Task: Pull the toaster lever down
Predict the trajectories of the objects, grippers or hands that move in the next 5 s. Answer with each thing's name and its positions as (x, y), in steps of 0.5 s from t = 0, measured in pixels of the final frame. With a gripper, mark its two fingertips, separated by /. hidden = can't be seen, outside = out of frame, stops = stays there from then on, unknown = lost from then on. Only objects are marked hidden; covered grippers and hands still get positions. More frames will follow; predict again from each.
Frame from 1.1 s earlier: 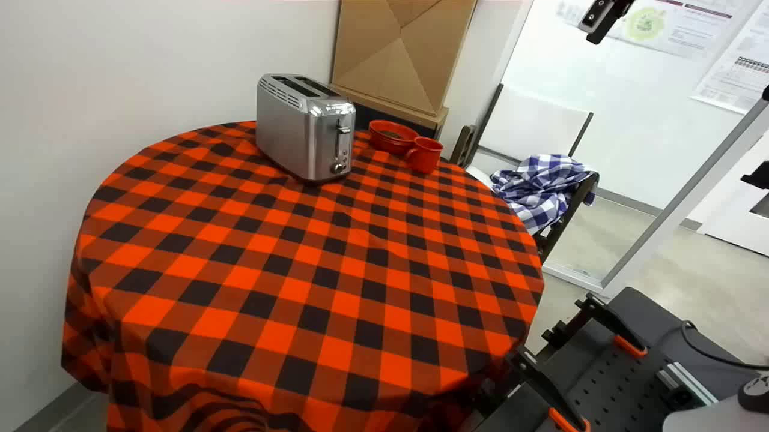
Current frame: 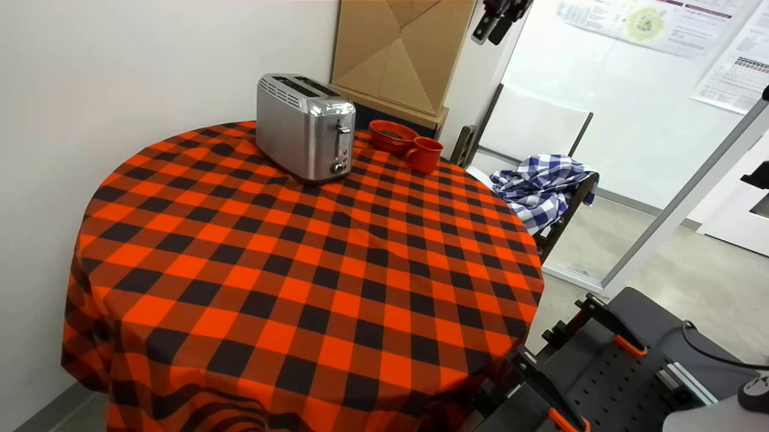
toaster lever: (344, 130) (344, 130) (344, 130) (344, 130) (344, 131) (343, 139) (341, 152) stops
gripper: (492, 42)/(476, 42) (426, 66)/(418, 67) (384, 93)/(384, 93) (364, 112)/(364, 112) (348, 123)/(347, 123) (340, 134)/(340, 134) (341, 153)/(340, 153) (343, 156)/(342, 157) (372, 135)/(358, 142) (453, 111)/(437, 116) (527, 95)/(510, 97)

